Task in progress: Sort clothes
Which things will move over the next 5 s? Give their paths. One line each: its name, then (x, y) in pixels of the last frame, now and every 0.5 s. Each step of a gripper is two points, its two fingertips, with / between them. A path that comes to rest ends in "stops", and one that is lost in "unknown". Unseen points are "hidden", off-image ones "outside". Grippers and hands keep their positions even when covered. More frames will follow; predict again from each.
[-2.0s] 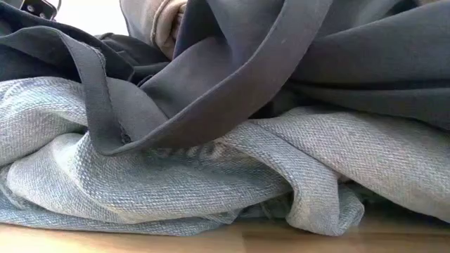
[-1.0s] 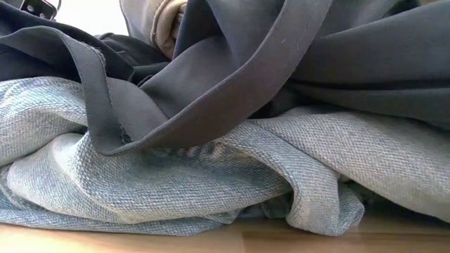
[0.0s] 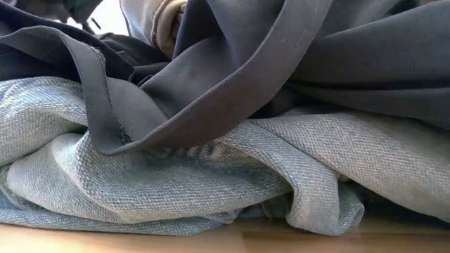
beige garment: (176, 25) (176, 25) (176, 25) (171, 23) (157, 20) hidden hidden (137, 30) hidden hidden hidden
robot's left gripper: outside outside outside (293, 87)/(302, 83) (283, 71)/(284, 71) outside outside outside (160, 54)/(161, 54) (162, 100)/(163, 100) (153, 119)/(155, 120)

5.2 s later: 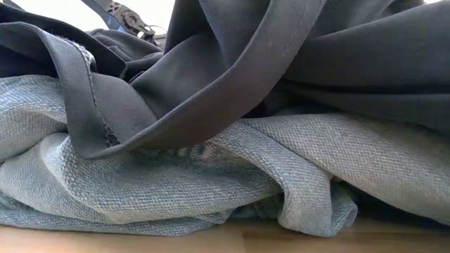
dark gray shirt: (232, 70) (232, 70) (232, 70) (232, 70) (232, 70) (232, 70) (232, 70) (232, 70) (232, 70) (226, 83) (217, 105)
light blue jeans: (210, 164) (210, 164) (210, 164) (210, 164) (210, 164) (210, 164) (210, 164) (210, 164) (210, 164) (212, 169) (216, 178)
robot's left gripper: (154, 117)/(159, 120) (169, 91)/(177, 91) (189, 32)/(196, 31) outside outside outside (168, 12)/(169, 3) (178, 30)/(181, 22) (178, 30)/(180, 21) (171, 39)/(173, 35) (151, 21)/(151, 21)
robot's right gripper: (360, 66)/(360, 66) (360, 66)/(360, 66) (360, 66)/(360, 66) (360, 66)/(360, 66) (360, 66)/(360, 66) (360, 66)/(360, 66) (360, 66)/(360, 66) outside outside outside (263, 42)/(232, 81)

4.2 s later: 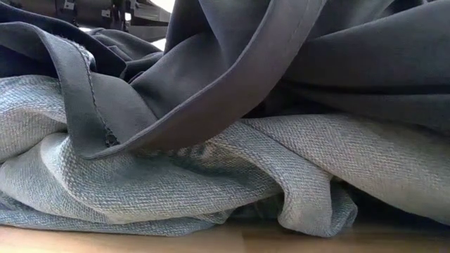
dark gray shirt: (232, 70) (223, 92) (213, 114) (232, 107) (292, 55) (341, 13) hidden hidden hidden hidden hidden
light blue jeans: (210, 164) (214, 172) (217, 181) (218, 181) (215, 169) (212, 159) stops
robot's left gripper: (178, 31)/(180, 23) (163, 37)/(163, 35) (150, 21)/(150, 21) (150, 22)/(150, 22) (149, 20)/(149, 20) (147, 19)/(147, 19) (146, 15)/(146, 15) (146, 14)/(146, 14) (145, 13)/(145, 13) (137, 5)/(137, 5) outside
robot's right gripper: outside outside (262, 153)/(232, 157) (253, 129)/(250, 129) outside outside (297, 21)/(297, 21) (308, 93)/(312, 94) (297, 41)/(306, 46) outside outside

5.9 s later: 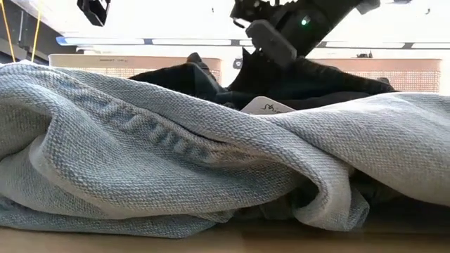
dark denim jeans: (262, 97) (266, 62) (262, 56) (251, 55) (240, 54) (233, 53) (223, 49) (178, 35) (198, 31) (260, 32) (303, 36)
black garment with tag: (318, 115) (318, 115) (318, 115) (318, 115) (318, 115) (318, 115) (309, 111) (274, 95) hidden hidden hidden
light blue jeans: (211, 157) (210, 157) (210, 157) (210, 157) (210, 157) (210, 157) (211, 156) (219, 154) (225, 153) stops
robot's right gripper: (232, 135)/(236, 132) (217, 15)/(218, 16) outside (298, 16)/(297, 18) outside/(298, 12) (258, 32)/(262, 48) (274, 158)/(278, 156) (237, 72)/(239, 74) outside outside outside

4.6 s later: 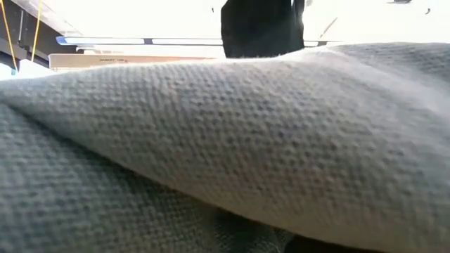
dark denim jeans: (262, 32) (313, 37) (341, 34) hidden hidden hidden hidden hidden hidden hidden hidden
robot's right gripper: outside outside (316, 46)/(318, 45) (336, 126)/(337, 126) (321, 106)/(327, 106) (311, 59)/(320, 63) (315, 126)/(319, 127) (306, 112)/(310, 114) (298, 33)/(304, 37) outside (331, 29)/(317, 44)

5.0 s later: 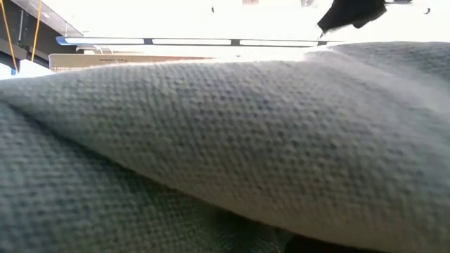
black garment with tag: hidden hidden (359, 49) (323, 41) (322, 30) (342, 25) hidden hidden hidden hidden hidden
robot's right gripper: (331, 29)/(317, 44) (299, 111)/(289, 117) (279, 164)/(278, 163) outside outside outside (305, 74)/(306, 74) (317, 126)/(323, 125) (305, 31)/(312, 31) (323, 33)/(321, 34) (354, 143)/(349, 134)

